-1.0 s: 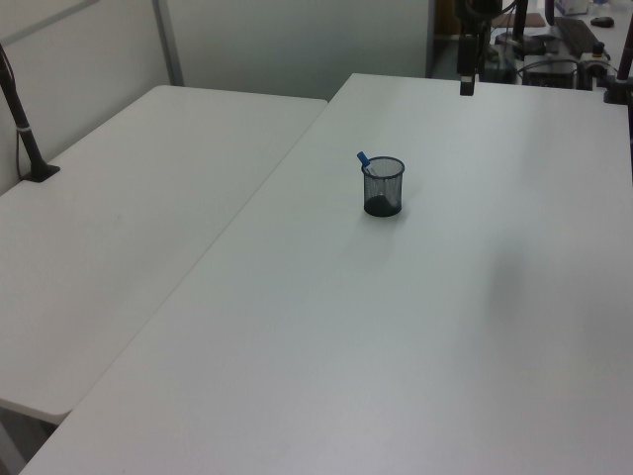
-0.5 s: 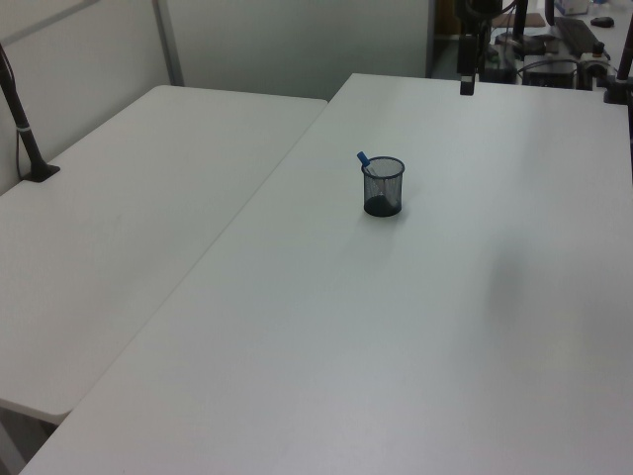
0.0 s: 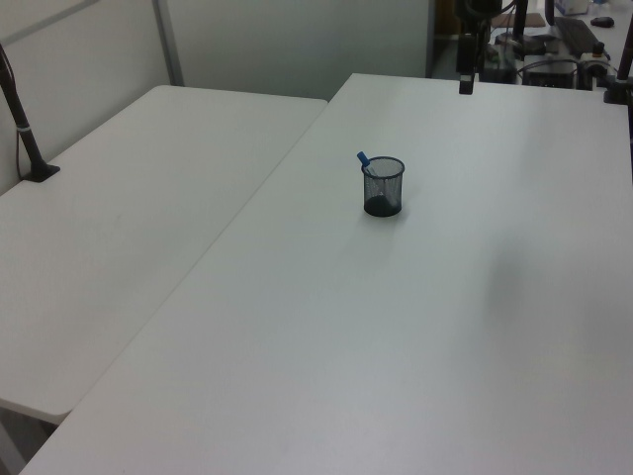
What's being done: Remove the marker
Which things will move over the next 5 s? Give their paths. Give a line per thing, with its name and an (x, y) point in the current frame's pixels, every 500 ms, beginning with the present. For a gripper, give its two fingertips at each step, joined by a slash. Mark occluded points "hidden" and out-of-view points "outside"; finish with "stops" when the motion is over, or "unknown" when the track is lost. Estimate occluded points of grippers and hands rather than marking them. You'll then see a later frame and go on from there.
blue and white marker: (378, 180) (378, 180) (378, 180) (378, 180) (378, 180) (378, 180) (377, 178) (379, 154) (390, 130) (403, 188) (393, 227)
gripper: (476, 73)/(466, 93) (458, 65)/(443, 83) (413, 91)/(397, 109) (382, 126)/(366, 144) (367, 148)/(353, 166) (358, 158)/(352, 165) (357, 158)/(353, 161) (352, 125)/(349, 129) (368, 100)/(365, 104) (375, 170)/(373, 175) (363, 207)/(360, 213)

